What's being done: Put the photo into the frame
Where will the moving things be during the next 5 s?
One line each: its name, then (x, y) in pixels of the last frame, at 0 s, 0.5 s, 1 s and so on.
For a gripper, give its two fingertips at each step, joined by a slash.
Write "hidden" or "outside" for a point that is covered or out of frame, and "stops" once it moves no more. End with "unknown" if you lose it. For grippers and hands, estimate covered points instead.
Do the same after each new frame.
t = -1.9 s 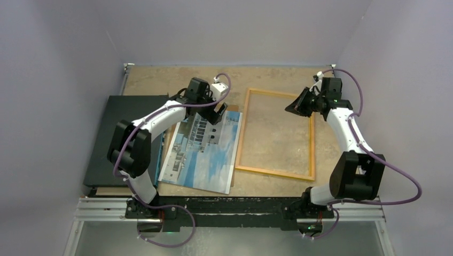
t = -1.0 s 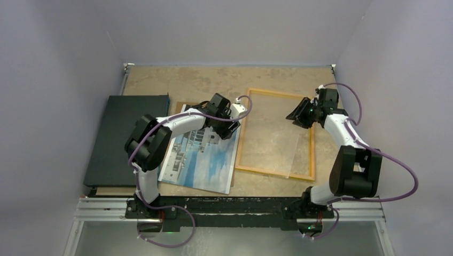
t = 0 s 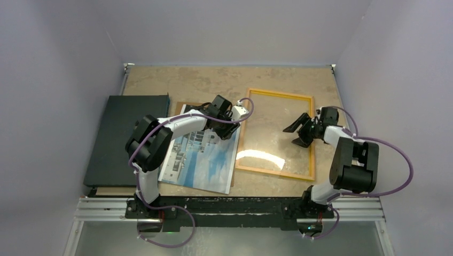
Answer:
robot's left gripper: (226, 132)/(230, 137) (226, 133)/(229, 138) (227, 135)/(230, 138) (229, 136)/(231, 139) (229, 137)/(231, 139) (230, 138)/(231, 140) (231, 138)/(233, 141) (229, 134)/(236, 143) (222, 119)/(233, 131) (219, 118)/(229, 130) (225, 120)/(233, 132)
robot's right gripper: (284, 130)/(292, 140) (284, 132)/(293, 143) (286, 141)/(297, 153) (275, 141)/(286, 152) (274, 140)/(281, 149) (275, 135)/(279, 142) (281, 132)/(281, 132) (289, 129)/(289, 129) (298, 123)/(298, 123) (301, 119)/(301, 119) (303, 119)/(303, 119)

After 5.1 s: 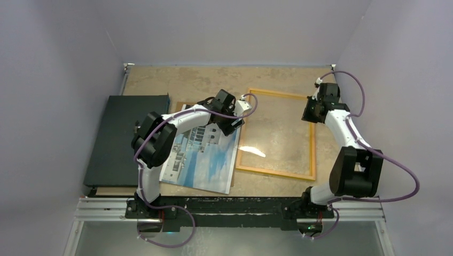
yellow wooden picture frame: (277, 132) (277, 132) (278, 132) (278, 133) (279, 133) (279, 133) (279, 133) (279, 133) (280, 131) (278, 123) (276, 117)
clear plastic sheet: (277, 130) (277, 130) (277, 130) (277, 131) (277, 131) (278, 131) (278, 131) (279, 131) (279, 129) (278, 123) (276, 118)
robot's left gripper: (225, 120)/(232, 132) (226, 120)/(233, 132) (228, 122)/(235, 133) (234, 131)/(239, 142) (235, 134)/(239, 145) (232, 125)/(239, 138) (236, 133)/(241, 145) (240, 142)/(244, 159) (244, 152)/(244, 172) (241, 141)/(243, 159) (235, 127)/(240, 147)

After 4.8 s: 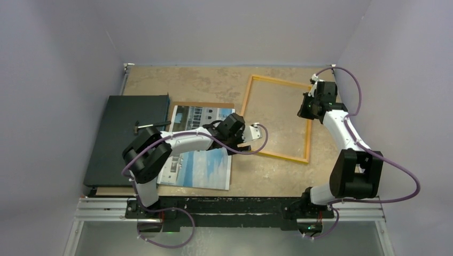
robot's left gripper: (233, 128)/(238, 148) (230, 104)/(240, 120) (222, 106)/(233, 117) (226, 113)/(235, 122) (229, 115)/(237, 124) (229, 115)/(236, 124) (229, 116)/(235, 125) stops
robot's right gripper: (298, 114)/(298, 114) (299, 113)/(299, 113) (299, 111)/(299, 111) (299, 109)/(299, 109) (300, 110)/(300, 110) (300, 110)/(300, 110) (299, 106)/(299, 106) (297, 105)/(297, 105) (297, 106)/(298, 106) (294, 109)/(303, 111) (291, 112)/(306, 115)

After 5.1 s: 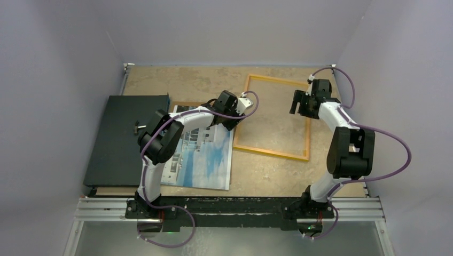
robot's left gripper: (230, 119)/(235, 126) (230, 119)/(235, 126) (230, 119)/(235, 126) (230, 119)/(235, 126) (229, 119)/(234, 125) (227, 118)/(232, 124) (234, 122)/(239, 128) (226, 100)/(235, 110) (169, 87)/(183, 97) (167, 121)/(176, 132) (173, 127)/(179, 137)
robot's right gripper: (290, 112)/(306, 115) (289, 111)/(307, 115) (289, 112)/(307, 116) (290, 112)/(308, 116) (290, 110)/(308, 115) (292, 104)/(307, 109) (292, 108)/(307, 115) (262, 106)/(279, 111) (215, 114)/(233, 114) (218, 120)/(234, 120) (221, 116)/(237, 118)

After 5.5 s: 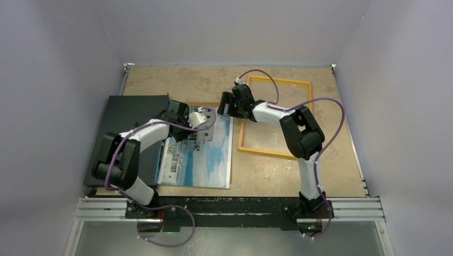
building photo with white back: (198, 146) (198, 146) (198, 146) (198, 144) (201, 136) (235, 101) (274, 88) (277, 112) (272, 124) (267, 124) (264, 123)
robot's left gripper: (177, 127)/(182, 136) (179, 125)/(184, 133) (181, 124)/(185, 131) (182, 125)/(185, 131) (184, 126)/(188, 132) (180, 75)/(193, 86) (181, 81)/(195, 92) (181, 86)/(194, 97) (182, 94)/(195, 105) (203, 117)/(215, 126) (215, 124)/(227, 130)
robot's right gripper: (219, 112)/(233, 114) (218, 112)/(231, 114) (213, 109)/(225, 112) (219, 125)/(226, 126) (220, 124)/(220, 124) (247, 81)/(247, 81) (297, 56)/(297, 56) (251, 93)/(251, 93) (240, 99)/(240, 99) (229, 99)/(241, 103) (245, 80)/(261, 88)

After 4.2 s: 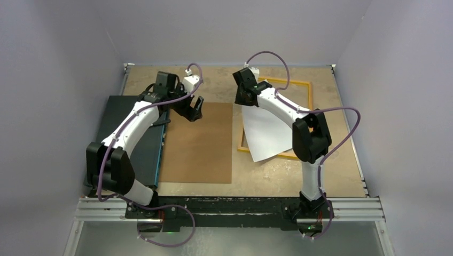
building photo with white back: (271, 124) (263, 124) (265, 122) (266, 121) (266, 120) (267, 117) (267, 113) (266, 112) (264, 113) (263, 113) (264, 118)
robot's left gripper: (189, 107)/(202, 116) (211, 119)/(222, 126) (221, 130)/(231, 134) (229, 126)/(237, 127) (231, 122)/(237, 123) (231, 115)/(237, 116) (233, 107)/(236, 107) (236, 103)/(236, 103) (233, 105)/(233, 106) (233, 104)/(233, 104) (231, 112)/(231, 113)
robot's right gripper: (238, 101)/(243, 102) (229, 89)/(244, 95) (266, 82)/(283, 90) (275, 92)/(290, 101) (278, 96)/(294, 104) (278, 98)/(294, 106) (280, 99)/(295, 107) (282, 99)/(297, 107) (302, 95)/(317, 106) (309, 97)/(323, 109) (305, 101)/(318, 112)

